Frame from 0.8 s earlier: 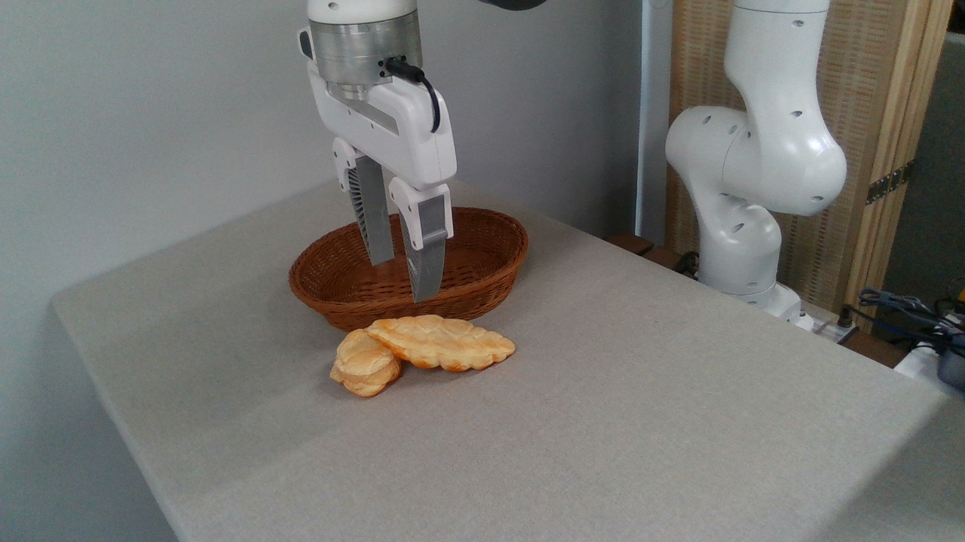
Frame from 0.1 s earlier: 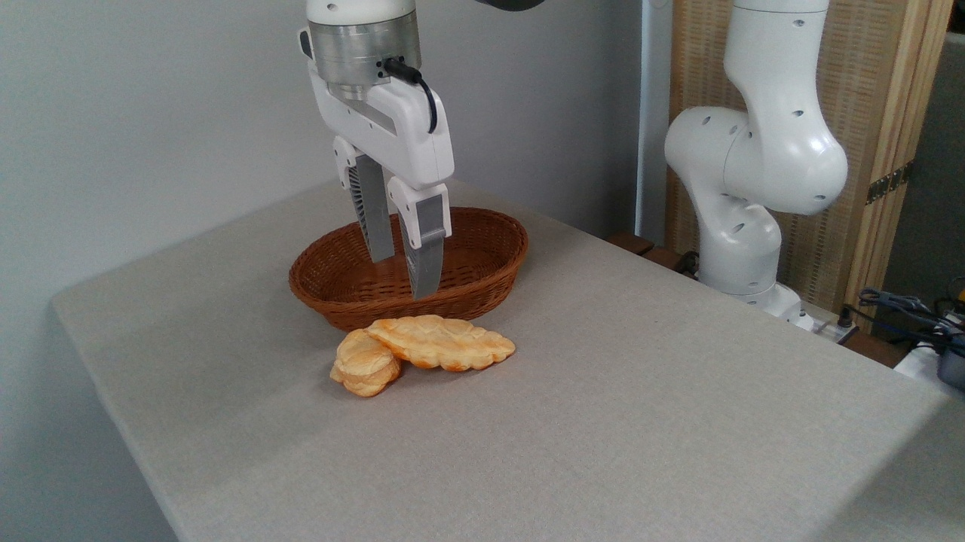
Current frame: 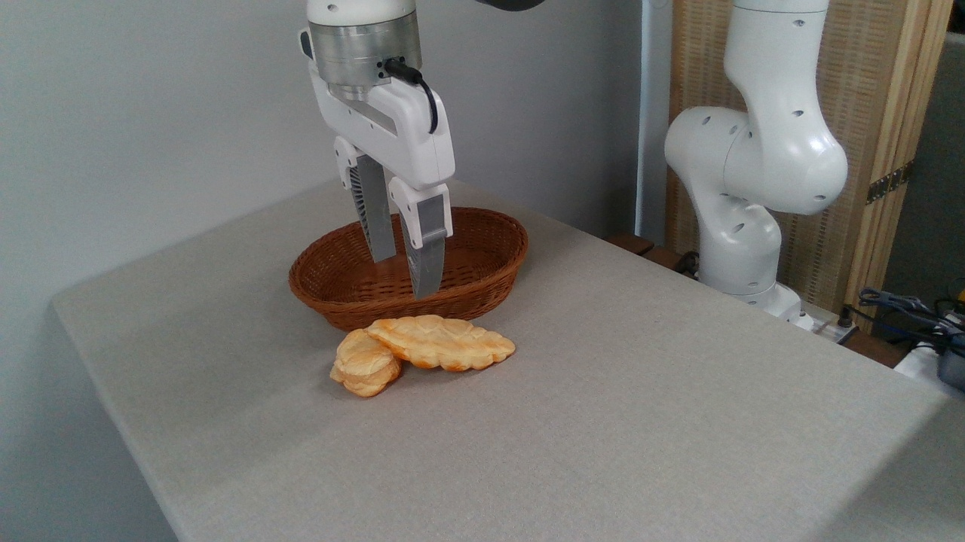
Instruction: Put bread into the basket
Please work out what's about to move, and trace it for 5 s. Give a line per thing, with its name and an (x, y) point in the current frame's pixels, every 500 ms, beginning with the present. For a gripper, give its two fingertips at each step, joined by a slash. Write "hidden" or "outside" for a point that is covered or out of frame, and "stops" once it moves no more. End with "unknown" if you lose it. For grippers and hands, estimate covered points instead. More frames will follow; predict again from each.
robot gripper: (427, 294)/(384, 259) (433, 293)/(390, 258) (440, 293)/(396, 257) (446, 294)/(401, 257) (437, 307)/(398, 269) (451, 348)/(434, 300) (444, 352)/(432, 304) (437, 356)/(430, 308) (432, 364)/(426, 317) (427, 366)/(422, 321) (424, 365)/(420, 322)

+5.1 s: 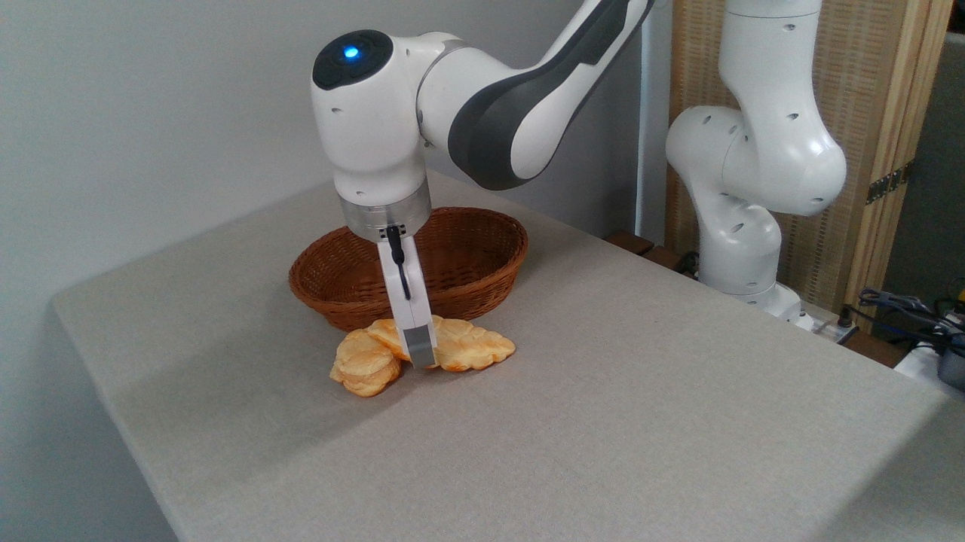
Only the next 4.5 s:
long scalloped bread: (440, 343) (440, 343) (440, 343) (440, 344) (438, 332) (433, 299) (427, 267) (423, 252) (422, 265) (421, 278)
robot gripper: (424, 366)/(419, 322) (421, 370)/(416, 327) (419, 369)/(416, 331) (419, 362)/(416, 335) (418, 345)/(414, 324) (414, 311)/(410, 292) (410, 278)/(405, 260) (406, 260)/(398, 240) (403, 267)/(386, 238) (400, 274)/(373, 235)

